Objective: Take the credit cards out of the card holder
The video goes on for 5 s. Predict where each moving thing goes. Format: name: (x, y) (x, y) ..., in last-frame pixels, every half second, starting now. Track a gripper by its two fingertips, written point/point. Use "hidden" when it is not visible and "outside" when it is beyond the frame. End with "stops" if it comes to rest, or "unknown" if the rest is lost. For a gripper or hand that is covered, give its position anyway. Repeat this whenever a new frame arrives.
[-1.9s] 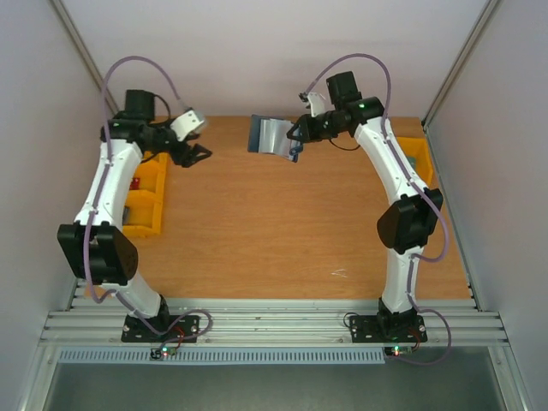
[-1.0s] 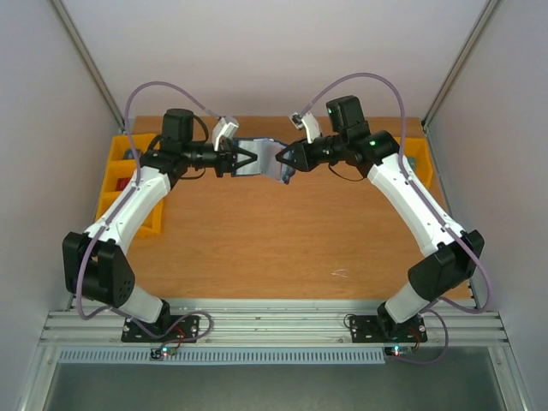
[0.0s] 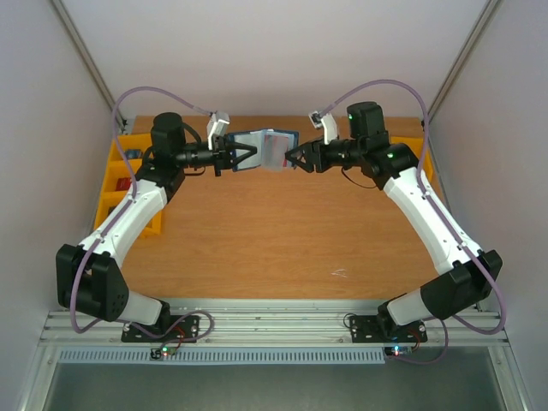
red credit card: (278, 152) (276, 149) (274, 147) (274, 145) (280, 144) (285, 145) (277, 151) (268, 156) (267, 149) (268, 149) (273, 161)
robot's left gripper: (256, 148)/(256, 149) (255, 149)/(255, 150) (253, 141)/(261, 161) (255, 146)/(256, 146) (257, 148)/(257, 148) (216, 136)/(230, 140) (254, 143)/(260, 148) (268, 155)/(271, 159) (255, 148)/(257, 152) (258, 139)/(262, 146) (263, 157)/(263, 167)
robot's right gripper: (287, 159)/(297, 148) (273, 154)/(278, 147) (270, 149)/(272, 147) (270, 146)/(272, 144) (278, 149)/(281, 145) (298, 151)/(300, 150) (296, 157)/(299, 155) (271, 159)/(274, 157) (269, 154)/(272, 152) (271, 150)/(273, 148) (280, 170)/(281, 166)

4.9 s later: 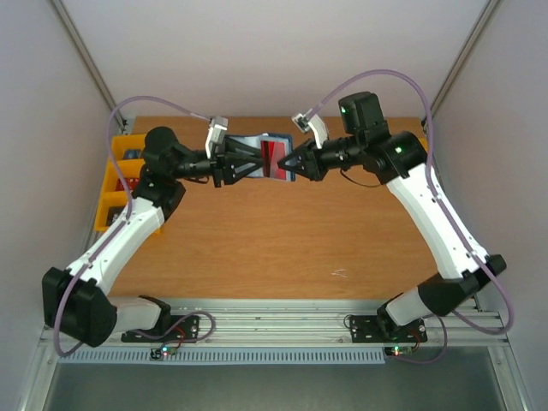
blue card holder: (261, 157) (260, 167) (257, 174) (253, 180) (258, 191) (278, 192) (288, 184) (292, 166) (290, 162) (287, 158) (287, 159)
red credit card: (273, 160) (272, 171) (268, 179) (261, 185) (258, 196) (245, 195) (205, 177) hidden hidden (137, 182) hidden
robot's left gripper: (262, 153)/(262, 162) (261, 172)/(262, 184) (262, 172)/(263, 182) (258, 183)/(258, 183) (256, 193)/(256, 193) (247, 193)/(247, 193) (192, 177)/(192, 177) (133, 171)/(133, 171) (125, 173)/(125, 173) (127, 178)/(127, 178) (118, 180)/(131, 184)
robot's right gripper: (278, 165)/(280, 162) (278, 187)/(279, 183) (272, 180)/(274, 176) (268, 189)/(269, 185) (273, 204)/(275, 195) (299, 197)/(300, 194) (300, 187)/(302, 186) (302, 166)/(304, 165) (296, 154)/(299, 153) stops

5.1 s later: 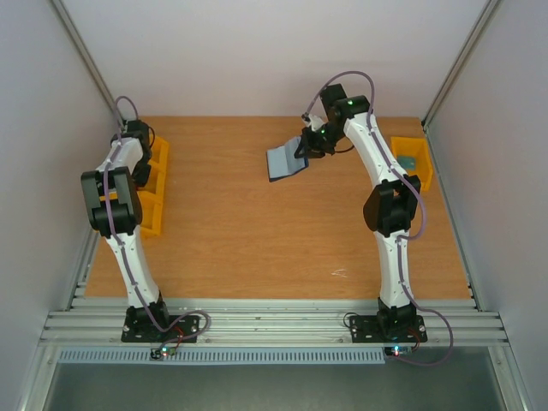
blue card holder: (287, 159) (288, 158) (272, 171) (251, 193) (241, 204) (239, 208) (239, 207) (238, 207) (237, 207) (236, 206) (246, 202)
teal credit card: hidden hidden hidden (253, 200) (252, 203) (249, 207) (248, 206) (238, 208) (222, 212) (220, 211) hidden
robot's left gripper: (117, 179)/(133, 185) (116, 169)/(141, 175) (124, 142)/(153, 147) (217, 168)/(232, 191) (231, 212)/(231, 213) (229, 210)/(230, 211) (230, 207)/(230, 207) (230, 207)/(230, 207) (229, 205)/(230, 206) (229, 203)/(229, 203) (228, 201)/(231, 209)
robot's right gripper: (297, 157)/(299, 157) (298, 157)/(300, 156) (302, 156)/(304, 155) (278, 186)/(278, 183) (255, 215)/(257, 204) (274, 208)/(284, 187) (269, 212)/(276, 189) (261, 202)/(265, 188) (255, 206)/(262, 187) (259, 229)/(265, 203) (257, 205)/(258, 202)

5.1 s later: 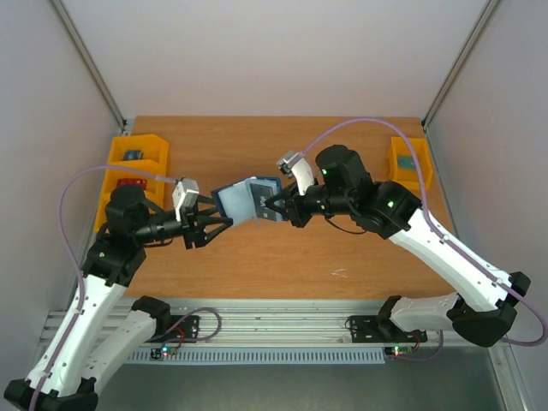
blue card holder: (249, 200) (251, 201) (241, 200) (228, 194) (231, 203) (243, 214) (241, 217) (242, 219) (244, 219) (246, 215) (246, 211)
teal credit card: hidden (240, 204) (229, 204) (215, 198) (220, 208) (233, 220) (237, 223) (242, 225) (244, 225) (251, 221) (265, 214)
robot's left gripper: (225, 204)/(232, 221) (230, 199)/(238, 220) (234, 211)/(234, 212) (212, 205)/(213, 205) (229, 212)/(230, 213) (233, 225)/(233, 226) (232, 227)/(232, 228) (232, 226)/(232, 229) (232, 226)/(232, 227) (232, 224)/(232, 225) (232, 221)/(232, 222)
robot's right gripper: (267, 204)/(268, 201) (270, 202)/(272, 199) (269, 207)/(270, 205) (289, 207)/(300, 194) (234, 231)/(239, 217) (250, 224)/(254, 212) (242, 224)/(242, 223) (251, 226)/(252, 226) (256, 230)/(257, 223) (258, 228)/(258, 227) (278, 220)/(279, 220)

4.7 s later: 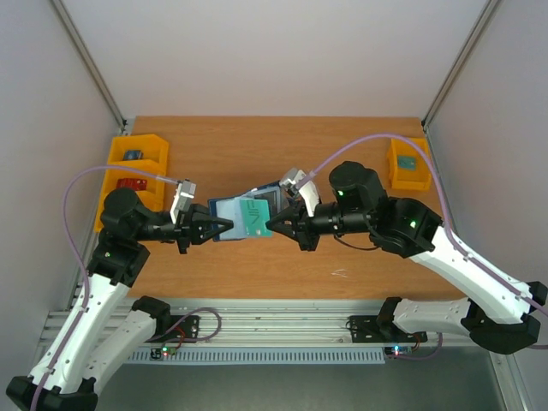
blue card holder: (247, 213) (246, 210) (245, 206) (242, 201) (239, 198) (240, 188) (239, 185) (237, 184) stops
teal credit card: (255, 218) (274, 211) (301, 199) (388, 147) (419, 131) (412, 154) (410, 161) (410, 162) (408, 162) stops
robot's left gripper: (232, 223)/(232, 223) (232, 220)/(232, 220) (231, 214)/(232, 215) (230, 211)/(230, 212) (227, 206)/(227, 207) (230, 193)/(230, 194) (230, 191)/(231, 192) (228, 191)/(229, 191) stops
robot's right gripper: (269, 223)/(269, 223) (284, 221)/(284, 220) (309, 208)/(309, 208) (387, 155)/(387, 155) (421, 135)/(421, 135) (416, 157)/(416, 157) (414, 157)/(415, 157) (414, 154)/(414, 154) (406, 151)/(407, 151) stops

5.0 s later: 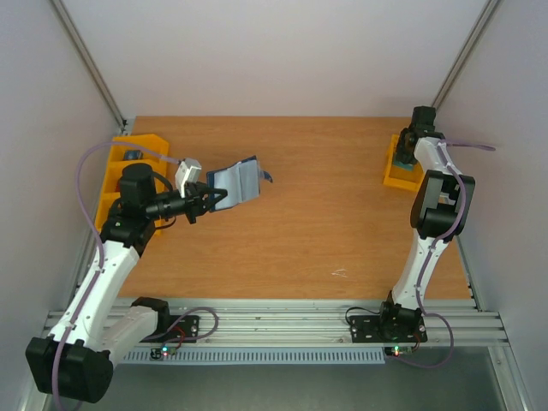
blue card holder: (234, 183) (233, 185) (233, 186) (233, 187) (232, 187) (231, 187) (230, 190) (223, 198) (215, 205) (211, 200) (210, 193)
robot's left gripper: (225, 191)/(225, 191) (224, 192)/(225, 193) (224, 193)/(224, 194) (224, 194)/(224, 195) (223, 195)/(224, 195) (223, 195)/(223, 196) (223, 197)/(223, 197) (217, 198)/(218, 199) (203, 208)/(203, 209) (196, 195)/(196, 196) (195, 193)/(196, 194)
robot's right gripper: (403, 149)/(403, 149) (402, 148)/(402, 148) (401, 152)/(400, 152) (397, 156)/(397, 158) (397, 157)/(397, 164) (397, 152)/(399, 167) (400, 128)/(408, 142) (334, 113)/(359, 95) (270, 218)/(271, 173) (255, 233)/(261, 183) (238, 225)/(247, 175)

